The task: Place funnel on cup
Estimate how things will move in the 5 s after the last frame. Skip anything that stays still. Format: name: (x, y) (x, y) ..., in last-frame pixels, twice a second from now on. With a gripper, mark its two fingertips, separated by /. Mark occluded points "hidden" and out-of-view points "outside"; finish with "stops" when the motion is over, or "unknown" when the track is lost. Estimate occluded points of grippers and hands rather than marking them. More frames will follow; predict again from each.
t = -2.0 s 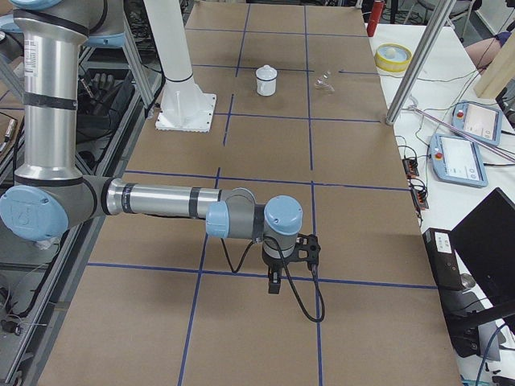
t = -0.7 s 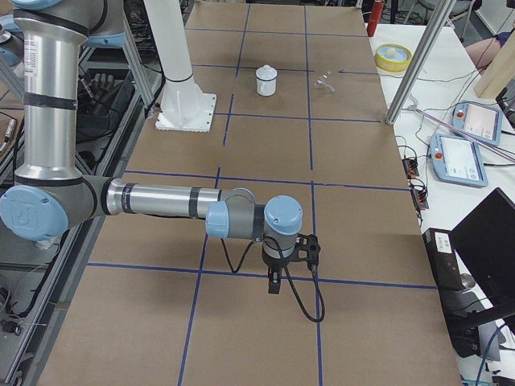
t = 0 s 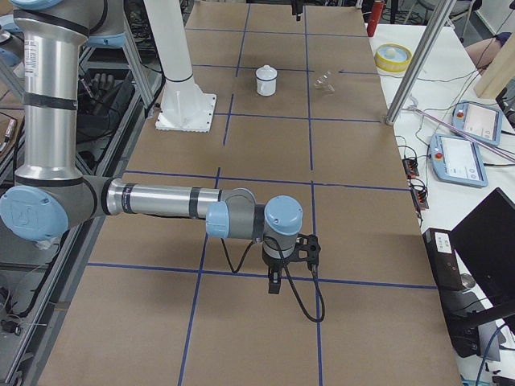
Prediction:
white cup lid with knob: (266, 72) (266, 72) (266, 72) (266, 72) (266, 72) (267, 71) (267, 70) (268, 70) (271, 58) (268, 57) (261, 63)
robot's left gripper: (290, 23)/(294, 28) (278, 46)/(283, 54) (266, 59)/(270, 68) (266, 64)/(270, 72) (267, 66)/(270, 73) (266, 66)/(269, 73) (265, 67)/(267, 73) (265, 68)/(267, 71) (270, 48)/(272, 52) (259, 46)/(261, 50) (255, 59)/(257, 63)

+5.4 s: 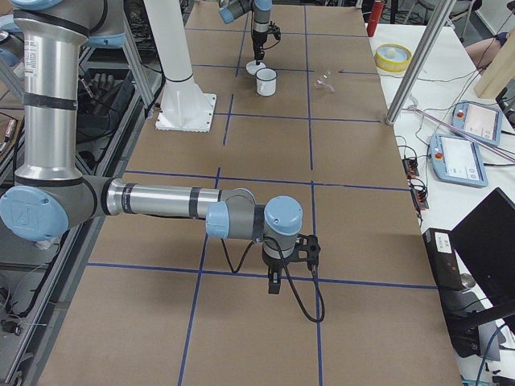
robot's left gripper: (254, 64)/(256, 68) (254, 67)/(255, 70) (255, 68)/(256, 72) (257, 52)/(261, 60) (277, 36)/(284, 42) (300, 50)/(312, 51) (313, 60)/(327, 55) (315, 69)/(327, 65) (319, 73)/(327, 70) (320, 76)/(328, 73) (322, 78)/(328, 76)

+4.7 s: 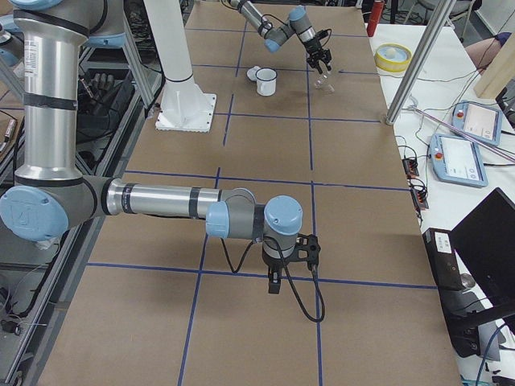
clear glass funnel: (323, 82) (323, 82) (323, 82) (323, 81) (309, 72) (293, 59) (280, 55) (271, 59) (264, 62) (265, 65) (265, 68)
robot's left gripper: (320, 77)/(328, 74) (322, 78)/(328, 76) (324, 78)/(327, 77) (326, 75)/(327, 75) (326, 62)/(326, 61) (307, 51)/(308, 50) (285, 57)/(285, 57) (274, 66)/(275, 66) (271, 69)/(272, 70) (272, 72)/(272, 73) (270, 77)/(271, 78)

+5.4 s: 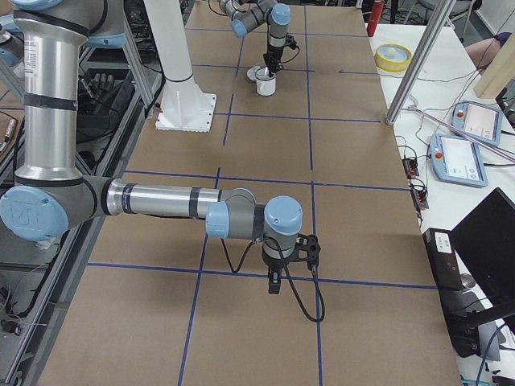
robot's left gripper: (269, 79)/(269, 79) (269, 79)/(269, 80) (269, 79)/(269, 80) (269, 79)/(270, 80) (271, 73)/(277, 79) (287, 49)/(295, 59) (307, 14)/(310, 23) outside outside outside outside

